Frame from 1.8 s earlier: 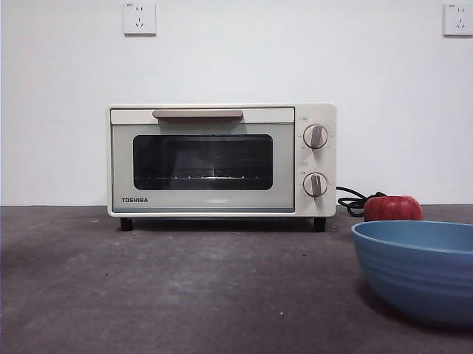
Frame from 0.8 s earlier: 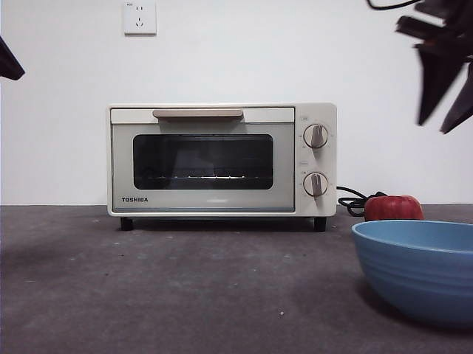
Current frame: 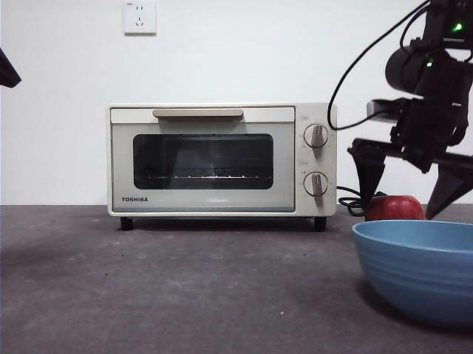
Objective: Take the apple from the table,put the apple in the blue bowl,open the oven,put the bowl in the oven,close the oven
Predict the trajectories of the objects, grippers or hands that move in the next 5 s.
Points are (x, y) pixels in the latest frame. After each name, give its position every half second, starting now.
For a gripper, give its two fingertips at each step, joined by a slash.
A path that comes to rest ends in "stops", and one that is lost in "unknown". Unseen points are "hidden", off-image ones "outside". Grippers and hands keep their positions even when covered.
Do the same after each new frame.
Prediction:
red apple: (395, 218) (388, 214) (436, 89) (464, 108) (443, 205) (446, 246) (440, 254) stops
oven door with glass window: (202, 160) (202, 160) (202, 160) (202, 160) (202, 160) (202, 160) (202, 160) (202, 160) (202, 160) (201, 161) (198, 170)
left gripper: (13, 87)/(21, 80) (16, 101)/(23, 95) (23, 97)/(29, 91) (29, 99)/(35, 93) (31, 98)/(37, 92) (32, 98)/(38, 92) (57, 70)/(62, 64) (131, 67)/(135, 63) (174, 97)/(177, 93) (181, 111)/(184, 107) (175, 143)/(178, 139)
right gripper: (365, 211)/(427, 220) (359, 221)/(413, 222) (403, 91)/(468, 95) (436, 100)/(472, 107) (404, 212)/(472, 220) (390, 245)/(472, 256) (368, 182)/(462, 204) (412, 95)/(459, 115) outside outside outside

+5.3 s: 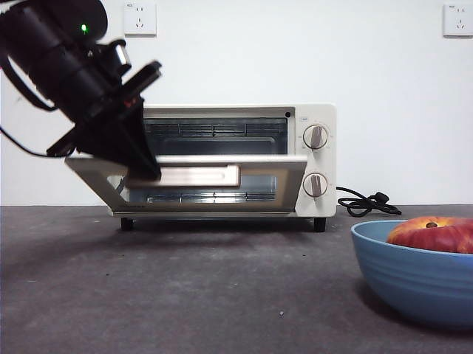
red apple: (438, 255) (438, 255) (438, 255) (438, 255) (438, 255) (451, 242) (331, 146) (254, 131) (237, 144) (237, 150) (236, 151)
blue bowl: (432, 271) (432, 271) (432, 271) (432, 271) (432, 271) (443, 259) (321, 160) (247, 142) (232, 154) (235, 161) (236, 162)
oven door with glass window: (194, 184) (193, 197) (192, 215) (191, 219) stops
left gripper: (157, 180)/(161, 176) (163, 204)/(169, 199) (169, 210)/(174, 205) (115, 126)/(124, 120) (59, 67)/(70, 59) (42, 63)/(53, 55) (22, 44)/(35, 36) (7, 16)/(15, 11) (0, 3)/(3, 0) stops
right gripper: outside outside outside outside (472, 254)/(472, 262) (472, 250)/(472, 256) (369, 160)/(371, 166) (284, 147)/(287, 152) (263, 160)/(266, 164) (264, 164)/(274, 170) (264, 154)/(280, 162)

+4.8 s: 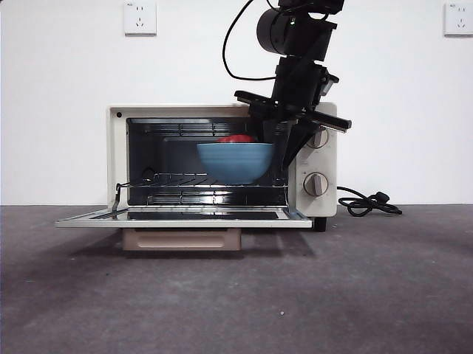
oven door with glass window: (191, 219) (191, 219) (191, 219) (191, 219) (191, 219) (191, 219) (191, 219) (191, 219) (191, 219) (191, 214) (192, 198)
left gripper: (0, 2)/(3, 0) (0, 3)/(4, 0) (2, 12)/(12, 5) (14, 40)/(26, 32) (0, 66)/(2, 62) (0, 102)/(5, 97) (12, 159)/(18, 153) (29, 214)/(36, 208) (52, 244)/(58, 238) (68, 240)/(73, 235) (84, 216)/(88, 212)
right gripper: (265, 163)/(282, 171) (261, 142)/(278, 148) (258, 110)/(277, 113) (263, 64)/(284, 64) outside outside outside outside outside outside outside

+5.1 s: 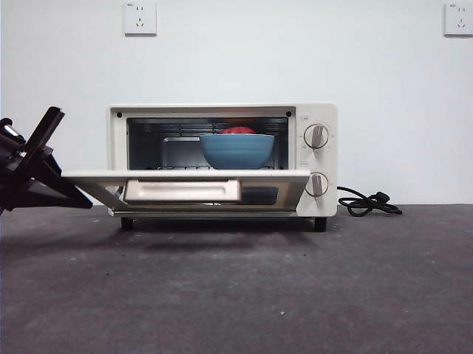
oven door with glass window: (193, 192) (198, 169) (201, 161) stops
left gripper: (89, 208)/(93, 204) (111, 161)/(114, 157) (124, 129)/(127, 126) (132, 108)/(134, 104) (55, 18)/(61, 13) outside outside outside outside outside outside

